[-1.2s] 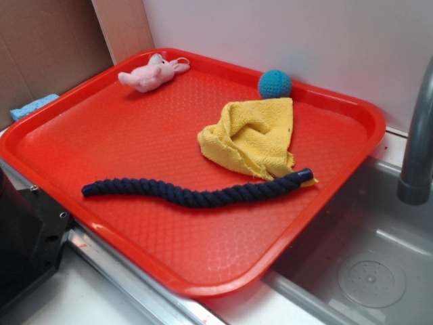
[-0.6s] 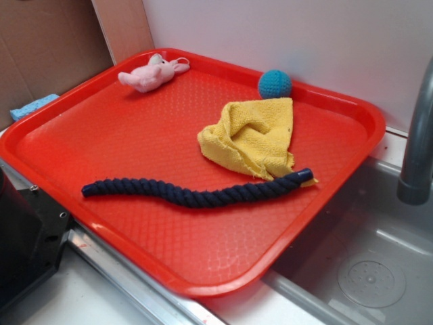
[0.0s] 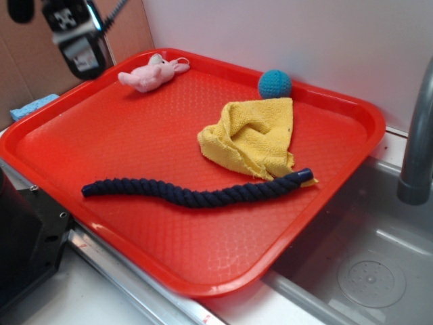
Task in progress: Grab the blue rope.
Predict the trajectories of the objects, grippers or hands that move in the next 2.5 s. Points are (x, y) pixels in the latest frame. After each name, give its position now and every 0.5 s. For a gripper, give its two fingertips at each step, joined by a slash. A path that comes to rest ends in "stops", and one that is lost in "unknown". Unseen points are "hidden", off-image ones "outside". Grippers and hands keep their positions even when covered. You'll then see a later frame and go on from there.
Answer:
dark blue rope: (197, 198) (197, 198) (197, 198) (199, 192) (193, 187) (185, 111)
robot's right gripper: (99, 40)/(104, 64) (151, 103)/(151, 138) (167, 167)/(164, 210) (174, 179)/(174, 211) (166, 181)/(166, 198) (146, 110)/(154, 122)

